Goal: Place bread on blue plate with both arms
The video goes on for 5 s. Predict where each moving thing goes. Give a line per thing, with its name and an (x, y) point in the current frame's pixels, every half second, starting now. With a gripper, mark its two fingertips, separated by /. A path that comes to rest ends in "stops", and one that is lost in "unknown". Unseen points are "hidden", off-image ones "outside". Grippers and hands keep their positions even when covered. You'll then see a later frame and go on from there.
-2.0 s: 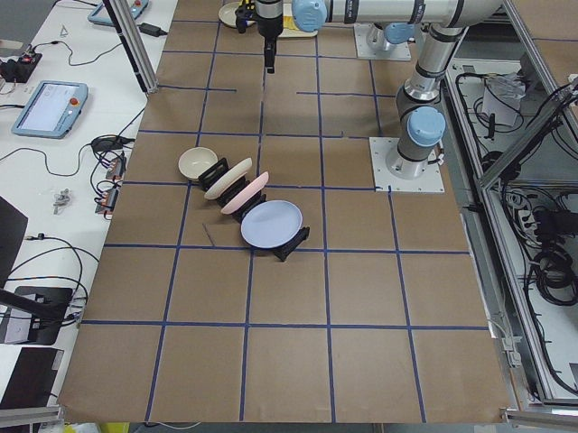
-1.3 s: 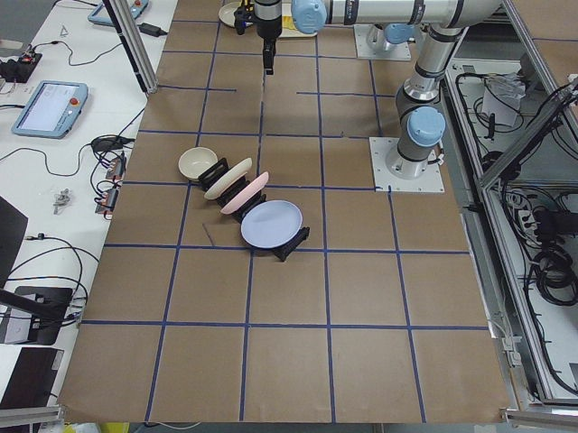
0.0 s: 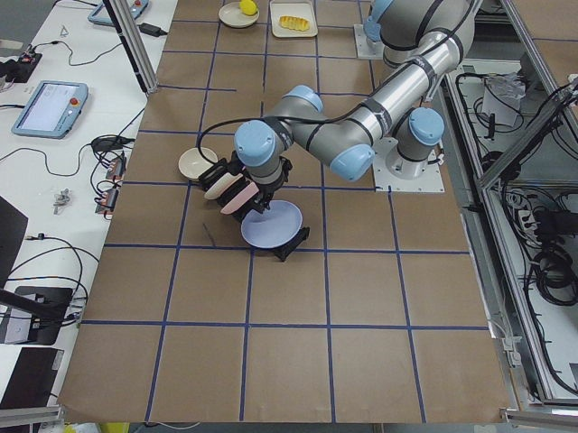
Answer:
blue plate: (271, 224) (271, 224) (271, 224) (271, 224) (271, 223) (272, 221) (279, 206) (277, 174) (271, 132) (266, 100) (264, 93)
left gripper: (258, 213)/(264, 208) (253, 240)/(259, 235) (247, 260)/(253, 255) (245, 262)/(251, 257) (240, 258)/(247, 252) (236, 252)/(242, 247) (242, 235)/(246, 231) (246, 198)/(248, 194) (248, 150)/(250, 147) (251, 113)/(252, 109) (254, 97)/(255, 93)
right gripper: outside outside (284, 11)/(284, 6) (280, 18)/(281, 13) (282, 22)/(284, 17) (284, 26)/(287, 20) (286, 28)/(288, 22) outside outside outside outside

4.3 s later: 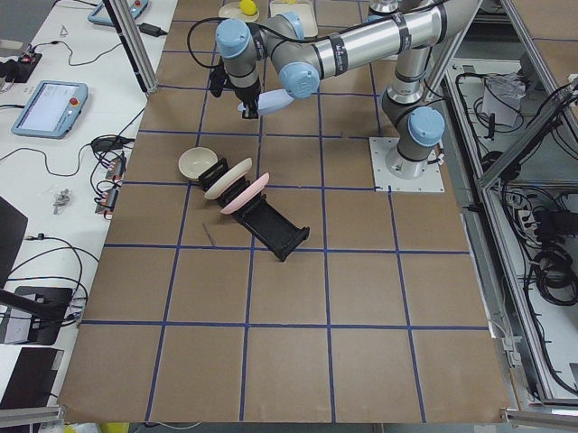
blue plate: (267, 103) (265, 95) (262, 88) (260, 83) stops
yellow ridged bread: hidden hidden hidden hidden (272, 66) (268, 68) (263, 70) (260, 75) (257, 79) stops
left gripper: (250, 118)/(251, 115) (253, 102)/(254, 98) (256, 86)/(257, 82) (254, 79)/(255, 75) (247, 88)/(246, 84) (250, 87)/(249, 82) (257, 82)/(256, 78) (261, 82)/(260, 78) (264, 81)/(264, 78) (268, 82)/(268, 78) (274, 85)/(274, 80)

